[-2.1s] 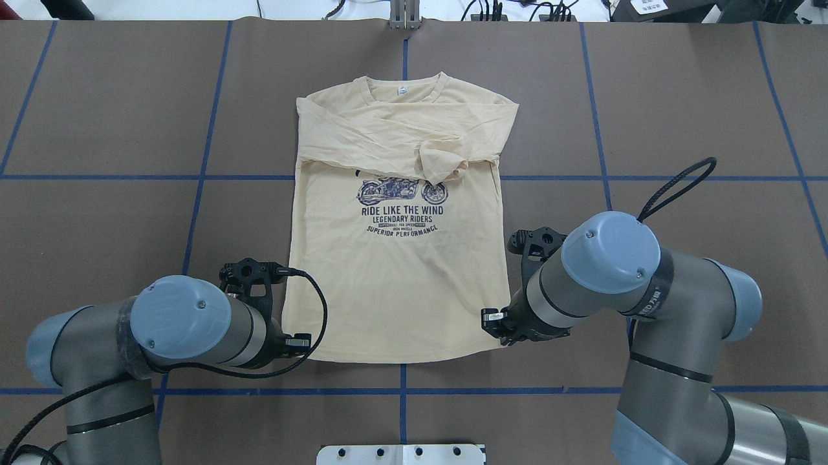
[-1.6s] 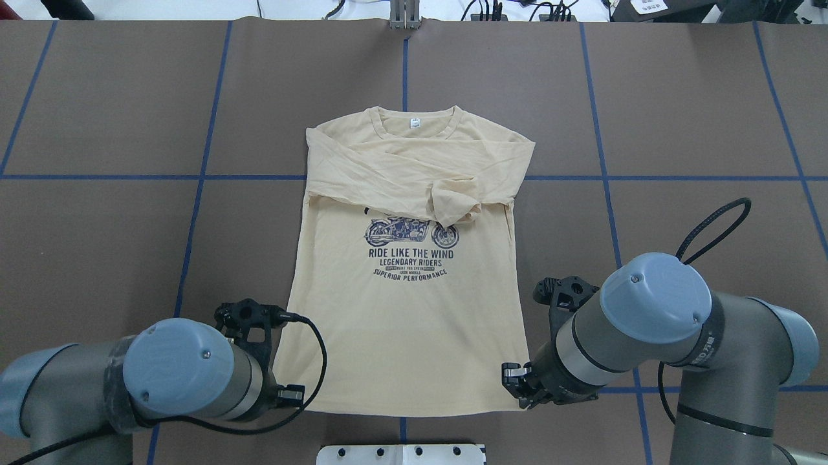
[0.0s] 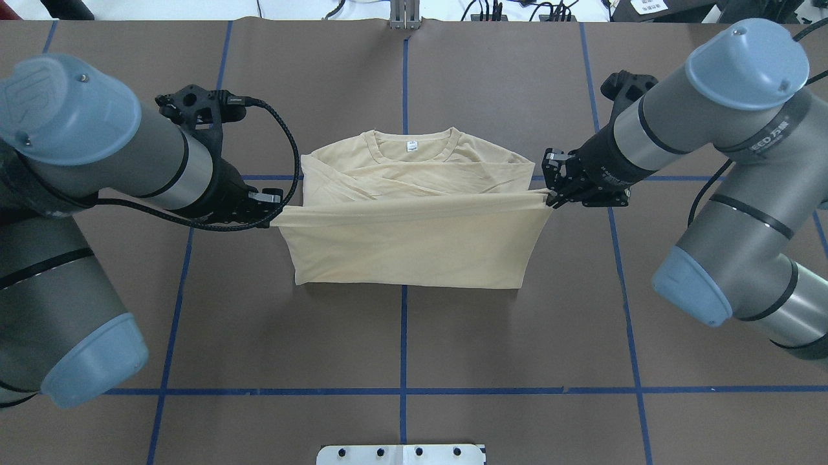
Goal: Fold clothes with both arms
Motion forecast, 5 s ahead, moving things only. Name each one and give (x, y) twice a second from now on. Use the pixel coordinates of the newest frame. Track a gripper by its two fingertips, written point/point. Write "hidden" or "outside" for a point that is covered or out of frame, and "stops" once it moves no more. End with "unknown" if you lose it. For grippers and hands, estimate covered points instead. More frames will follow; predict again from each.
cream printed T-shirt: (413, 212) (410, 200) stops
robot's left gripper: (264, 220)/(266, 220) (265, 173)/(267, 173) (281, 145)/(282, 145) (293, 142)/(294, 142) (295, 143)/(296, 143) (303, 141)/(304, 141) (307, 147)/(308, 147) (301, 143)/(323, 140) (279, 126)/(323, 120) (271, 123)/(317, 116) (271, 123)/(318, 116)
robot's right gripper: (549, 202)/(551, 203) (547, 149)/(549, 150) (520, 122)/(521, 123) (515, 119)/(517, 120) (514, 127)/(515, 128) (507, 134)/(509, 135) (502, 142)/(503, 143) (498, 134)/(516, 142) (485, 128)/(526, 148) (487, 188)/(529, 208) (482, 227)/(524, 244)

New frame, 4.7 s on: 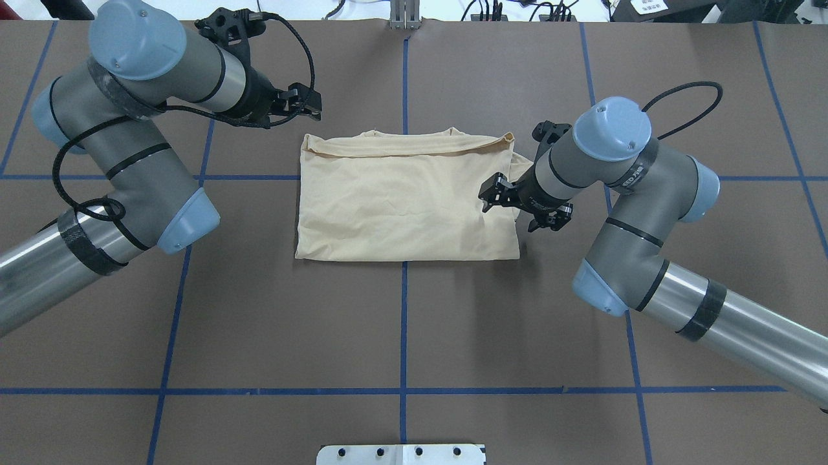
cream printed T-shirt: (410, 196) (410, 196) (410, 196) (409, 198) (405, 217) (404, 260) (404, 300) (404, 309) stops
robot's left gripper: (271, 123)/(317, 116) (271, 123)/(318, 116) (271, 123)/(318, 116) (271, 124)/(318, 117) (271, 123)/(318, 116) (269, 122)/(316, 115) (269, 123)/(315, 116) (266, 157)/(311, 152) (270, 211)/(311, 209) (271, 232)/(308, 231) (277, 243)/(308, 243)
robot's right gripper: (486, 207)/(528, 225) (482, 230)/(524, 246) (488, 239)/(513, 249) (499, 250)/(500, 250) (474, 295)/(475, 295) (429, 380)/(430, 380) (393, 423)/(409, 429) (399, 301)/(447, 323) (416, 227)/(466, 252) (419, 221)/(468, 246) (418, 221)/(467, 246)

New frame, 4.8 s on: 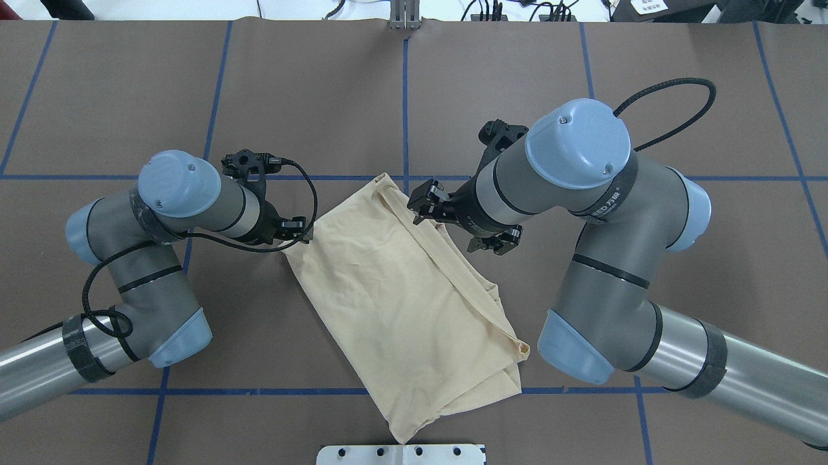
cream printed T-shirt: (404, 309) (404, 309) (404, 309) (404, 309) (404, 309) (411, 301) (411, 287) (400, 263) (389, 239) (384, 227) (384, 227)
robot's left gripper: (274, 238)/(307, 238) (281, 249)/(310, 249) (283, 253)/(308, 253) (296, 255)/(298, 255) (298, 253)/(299, 253) (316, 219)/(317, 219) (350, 179)/(351, 179) (364, 146)/(365, 146) (342, 126)/(343, 125) (306, 100)/(327, 99) (264, 94)/(307, 90)
robot's right gripper: (418, 221)/(467, 246) (418, 220)/(467, 245) (418, 219)/(467, 244) (419, 219)/(468, 244) (421, 217)/(470, 243) (426, 217)/(475, 242) (437, 219)/(485, 244) (444, 218)/(492, 243) (446, 216)/(493, 241) (449, 222)/(496, 245) (438, 263)/(488, 271)

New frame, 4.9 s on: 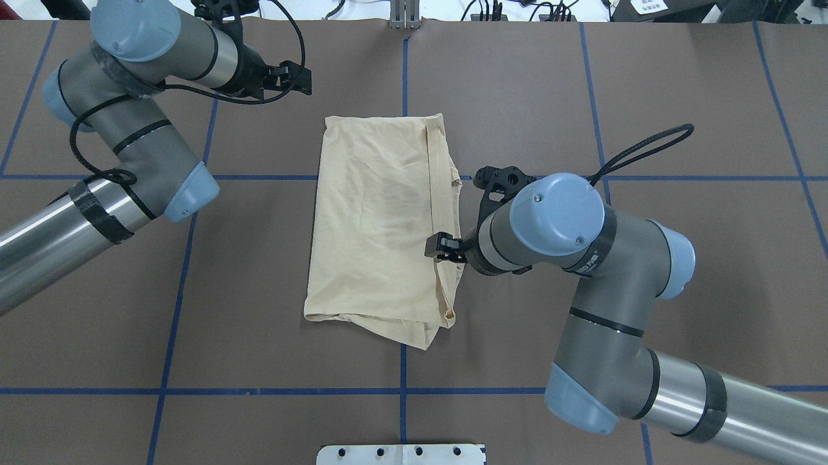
robot's left gripper: (266, 94)/(309, 90) (259, 96)/(303, 92) (255, 99)/(298, 95) stops
robot's right gripper: (439, 256)/(489, 266) (435, 307)/(482, 304) (442, 317)/(473, 312) (450, 313)/(462, 311) (450, 313)/(460, 311) (454, 312)/(455, 311) (462, 311)/(463, 310) (468, 315)/(469, 315) (466, 321)/(469, 321) (453, 296)/(493, 292) (446, 270)/(494, 262)

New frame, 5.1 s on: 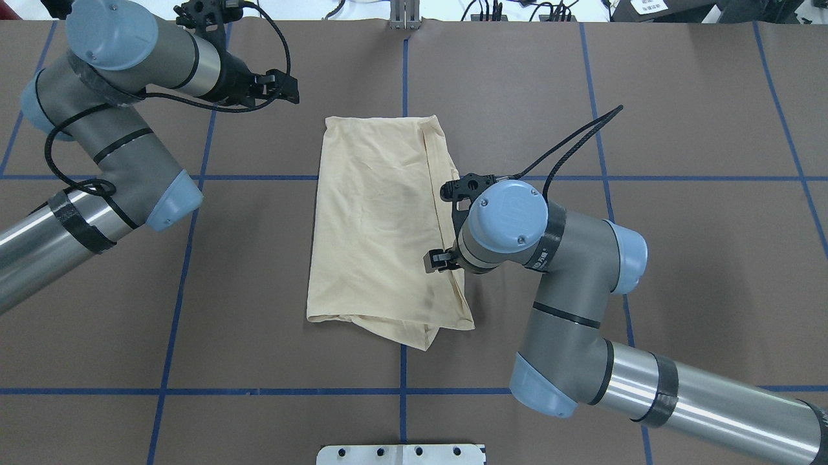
robot's right gripper: (443, 268)/(491, 259) (441, 265)/(487, 254) (447, 266)/(493, 256) (453, 264)/(499, 254) (466, 255)/(511, 245) (477, 246)/(523, 235) (462, 227)/(507, 215) (446, 228)/(491, 216) (443, 239)/(486, 226) (449, 243)/(492, 230) (457, 235)/(501, 223)

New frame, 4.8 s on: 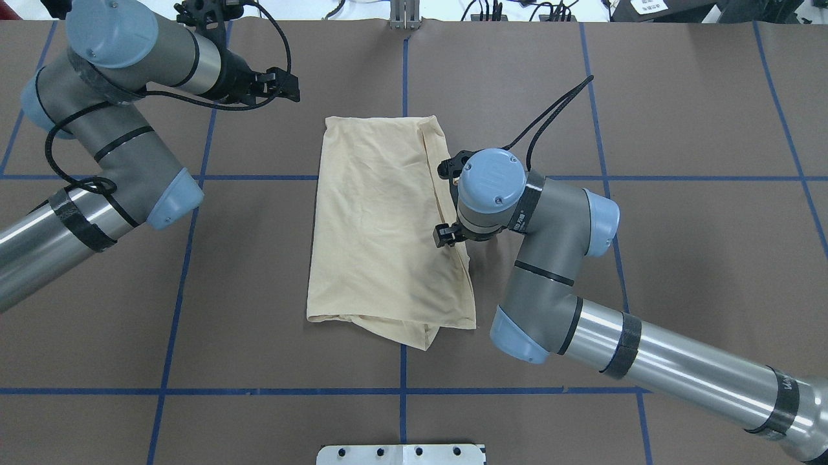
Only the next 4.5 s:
robot's right gripper: (452, 241)/(496, 228) (476, 230)/(519, 218) (493, 207)/(538, 196) (452, 169)/(496, 158) (420, 149)/(463, 137) (420, 154)/(461, 141) (431, 144)/(471, 131) (450, 133)/(491, 119) (475, 113)/(515, 97) (454, 115)/(495, 100)

